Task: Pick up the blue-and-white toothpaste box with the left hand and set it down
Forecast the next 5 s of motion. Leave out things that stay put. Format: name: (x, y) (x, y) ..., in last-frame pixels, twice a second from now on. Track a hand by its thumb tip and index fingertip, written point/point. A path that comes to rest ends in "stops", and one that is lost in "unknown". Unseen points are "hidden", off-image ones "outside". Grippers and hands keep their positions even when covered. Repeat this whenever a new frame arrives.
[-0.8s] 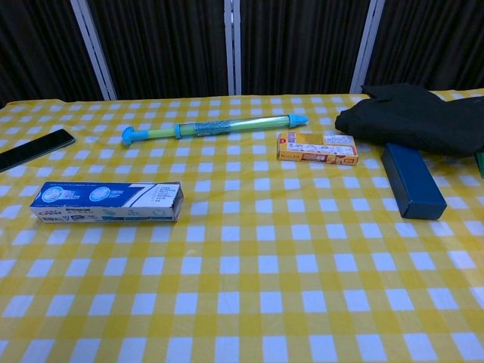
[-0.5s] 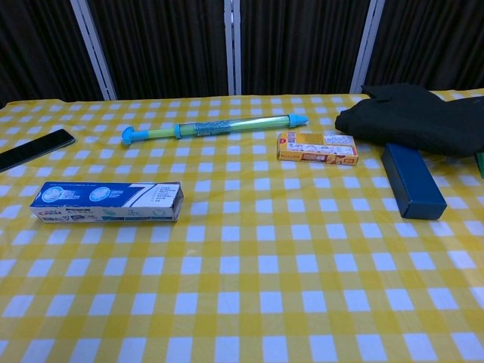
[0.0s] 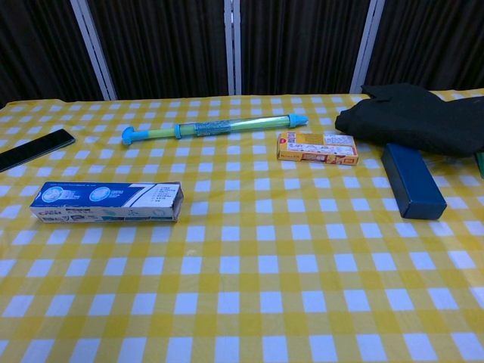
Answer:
blue-and-white toothpaste box: (107, 202) (107, 202) (107, 202) (107, 202) (106, 203) (101, 193) (89, 154) (76, 105) (63, 64) (47, 29) (87, 121)
blue-and-white toothpaste tube: hidden hidden hidden hidden hidden hidden hidden hidden (159, 152) (140, 178) (135, 185)
left robot hand: outside (0, 170)/(7, 110) (17, 187)/(40, 129) (48, 213)/(88, 158) (75, 221)/(107, 177) (84, 206)/(107, 175) (66, 163)/(92, 134) (37, 105)/(74, 78) (17, 57)/(59, 31) outside (76, 157)/(104, 123)

